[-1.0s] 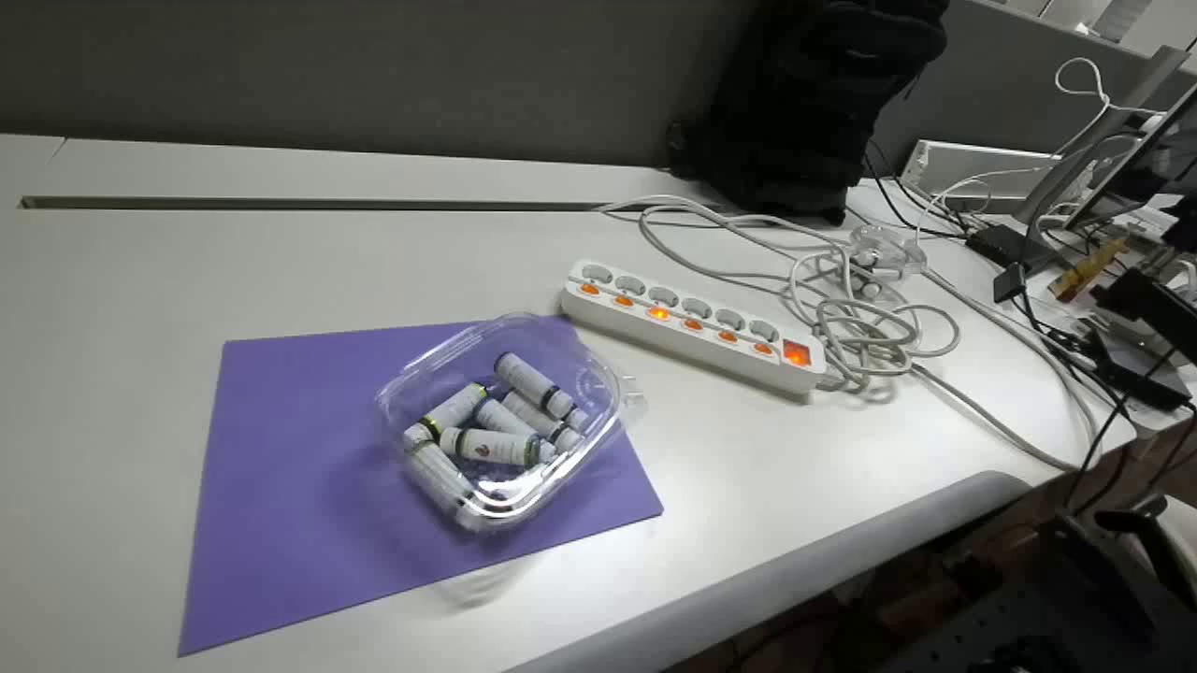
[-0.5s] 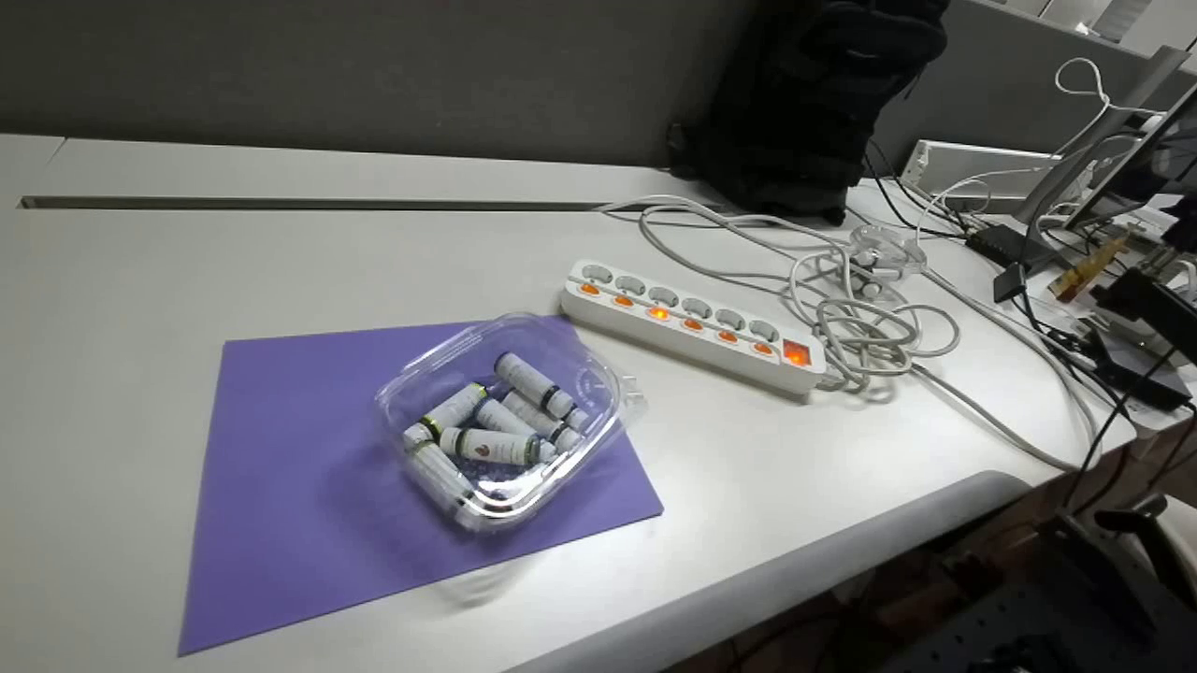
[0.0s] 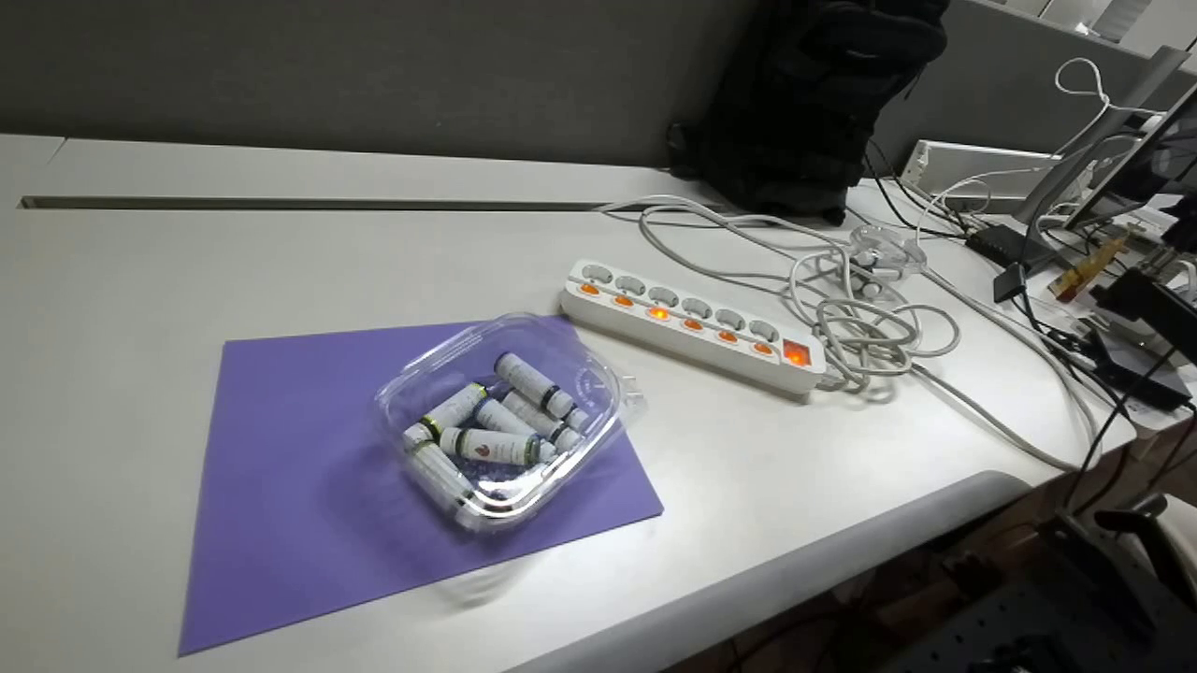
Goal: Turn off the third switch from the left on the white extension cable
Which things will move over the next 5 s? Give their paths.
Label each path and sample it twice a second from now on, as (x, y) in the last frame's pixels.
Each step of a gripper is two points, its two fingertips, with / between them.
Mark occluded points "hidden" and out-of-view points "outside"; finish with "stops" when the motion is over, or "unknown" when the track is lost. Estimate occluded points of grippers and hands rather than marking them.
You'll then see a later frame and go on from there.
black robot gripper: outside outside outside (737, 32)/(787, 37) (750, 58)/(772, 63) (749, 135)/(760, 139) (730, 207)/(740, 210) (703, 265)/(713, 267) (682, 301)/(691, 303) (670, 309)/(679, 311) (663, 312)/(672, 314)

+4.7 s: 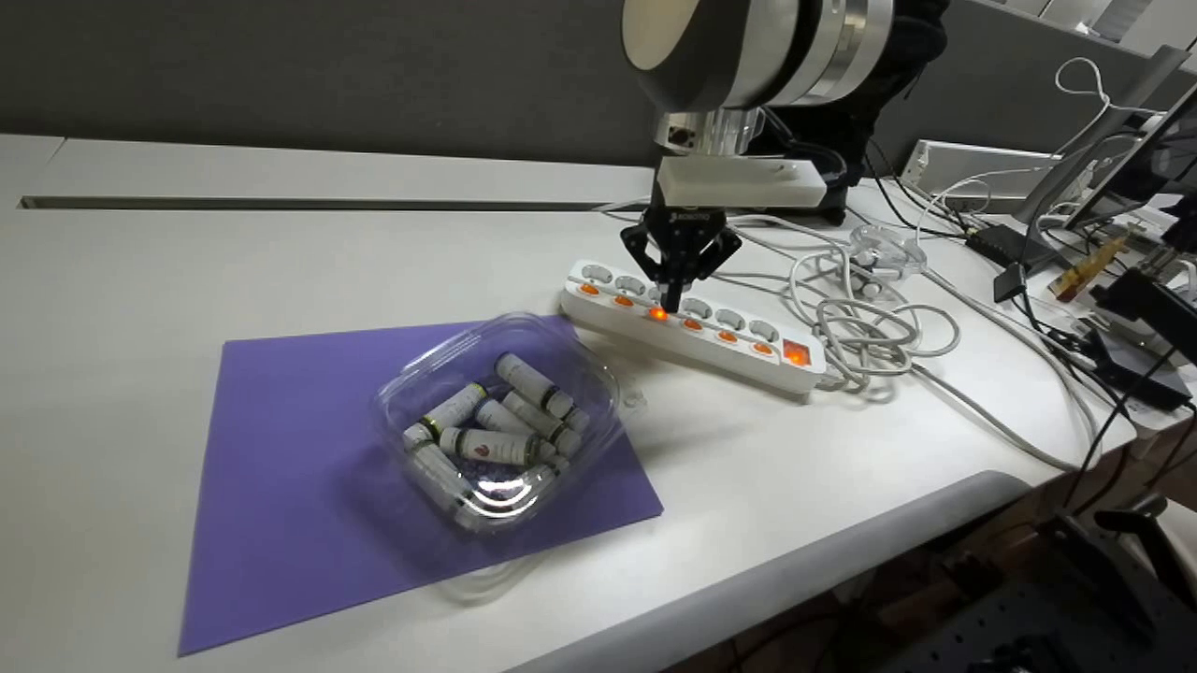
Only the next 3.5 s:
black robot gripper: (666, 310)/(675, 312) (661, 314)/(670, 316) (660, 312)/(670, 314) (660, 311)/(670, 313) (657, 312)/(666, 314) (655, 311)/(664, 313) (650, 309)/(659, 311) (641, 305)/(651, 309)

